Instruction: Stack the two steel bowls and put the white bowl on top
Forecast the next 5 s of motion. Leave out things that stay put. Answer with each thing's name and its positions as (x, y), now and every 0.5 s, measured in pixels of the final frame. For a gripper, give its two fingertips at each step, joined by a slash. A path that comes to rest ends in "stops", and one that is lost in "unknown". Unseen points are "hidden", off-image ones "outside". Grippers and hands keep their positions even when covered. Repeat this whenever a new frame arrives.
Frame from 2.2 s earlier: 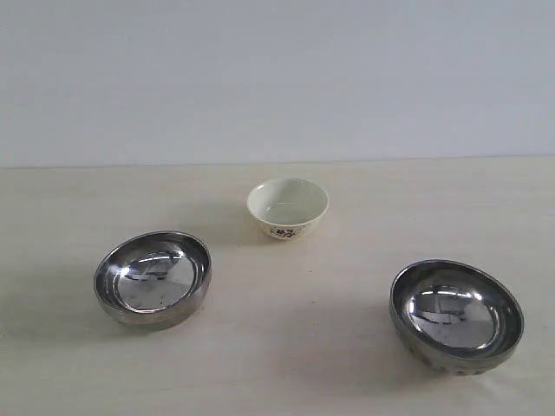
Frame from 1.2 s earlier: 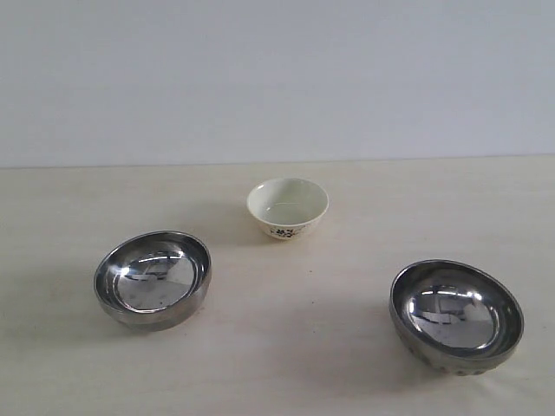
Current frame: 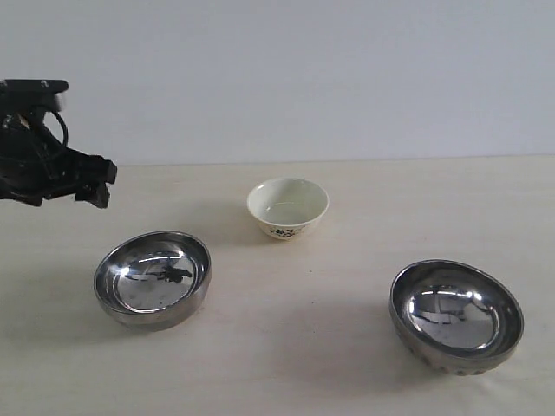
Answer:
smooth steel bowl: (153, 280) (153, 280) (157, 282) (186, 277) (231, 275) (283, 302) (291, 298) (285, 298) (289, 303) stops
robot's left gripper: (44, 199)/(105, 201) (96, 250)/(144, 259) (118, 269)/(143, 275) (130, 262)/(133, 262) (211, 253)/(214, 254) (256, 283)/(259, 283) (261, 277)/(264, 277) (250, 277)/(253, 277) (255, 286)/(258, 287) (242, 270)/(272, 280) (253, 193)/(260, 196)

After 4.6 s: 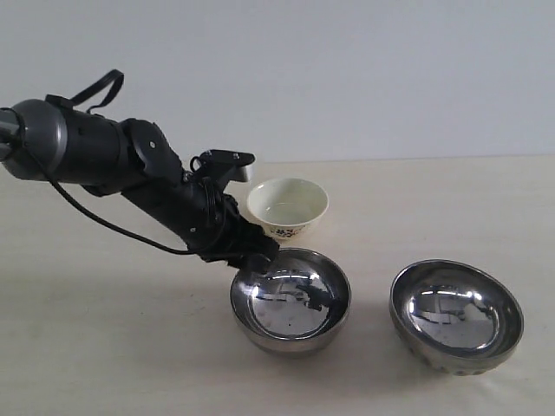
robot's left gripper: (243, 258)/(273, 269) (254, 183)/(257, 184) (172, 156)/(176, 157) (15, 228)/(19, 229) outside outside outside outside outside outside outside

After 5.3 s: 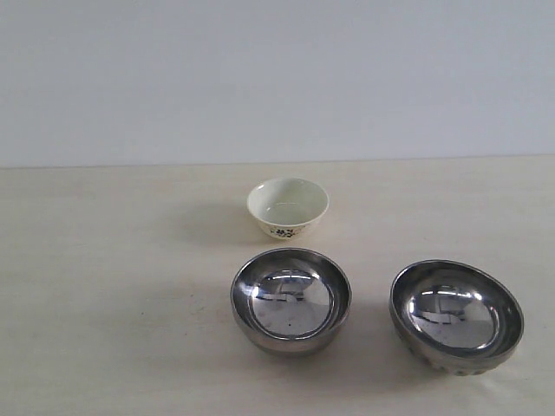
dimpled steel bowl: (456, 317) (456, 317) (456, 317) (456, 317) (456, 317) (456, 317) (456, 317) (456, 317) (451, 315) (433, 307) (415, 298)
robot's right gripper: outside outside outside outside outside outside (498, 168)/outside (453, 286)/(512, 272) (471, 300)/(532, 284) (473, 315)/(490, 311) (454, 300)/(460, 299)

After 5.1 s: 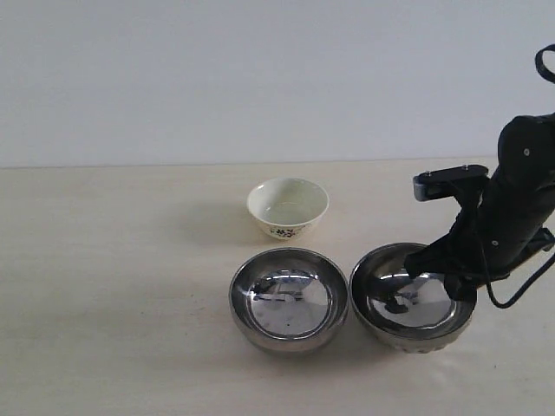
smooth steel bowl: (289, 302) (287, 302) (288, 303) (288, 303) (286, 306) (292, 309) (303, 305) (308, 299) stops
dimpled steel bowl: (413, 297) (385, 279) (330, 273) (275, 268) (280, 282) (290, 288) (300, 285) (306, 282) stops
robot's right gripper: (453, 293)/(456, 293) (453, 261)/(454, 260) (406, 215)/(407, 215) (311, 261)/(312, 261) (311, 278)/(312, 277) (329, 282)/(329, 282) (326, 279)/(332, 277) (310, 261)/(342, 254) (304, 243)/(346, 234) (334, 218)/(335, 217) (347, 257)/(347, 257)

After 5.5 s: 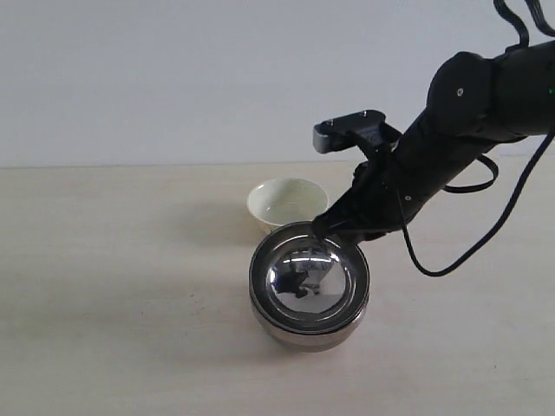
white ceramic bowl: (288, 209) (288, 209) (288, 209) (288, 209) (288, 209) (288, 209) (287, 210) (286, 212) (285, 214) (281, 188) (296, 210)
robot's right gripper: (342, 243)/(342, 243) (327, 233)/(327, 233) (327, 232)/(327, 232) (308, 272)/(308, 272) (295, 303)/(295, 303) (283, 284)/(283, 284) (317, 176)/(367, 173) (294, 212)/(335, 215) (314, 213)/(315, 213) (311, 174)/(311, 174) (322, 170)/(322, 170)

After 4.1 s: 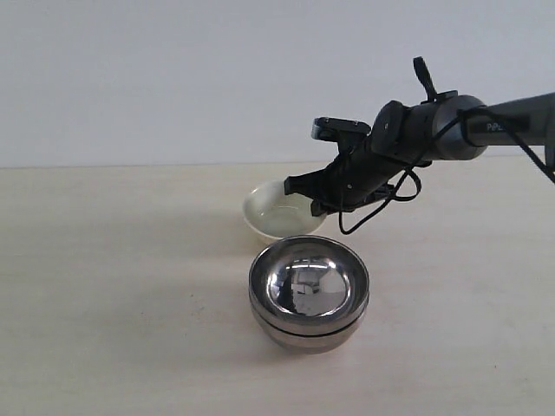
smooth steel bowl: (309, 300) (309, 300) (309, 300) (309, 300) (309, 300) (319, 298) (329, 296) stops
dimpled steel bowl: (309, 289) (309, 289) (309, 289) (309, 289) (309, 289) (319, 287) (330, 285) stops
white ceramic bowl: (284, 214) (280, 181) (302, 222) (315, 261) (310, 280) (319, 282) (330, 280) stops
robot's right gripper: (314, 212)/(314, 212) (310, 167)/(311, 167) (331, 193)/(331, 193) (351, 249)/(352, 249) (336, 261)/(337, 261) (333, 269)/(339, 267) (319, 223)/(351, 214) (300, 184)/(300, 184) (381, 103)/(381, 103) outside outside

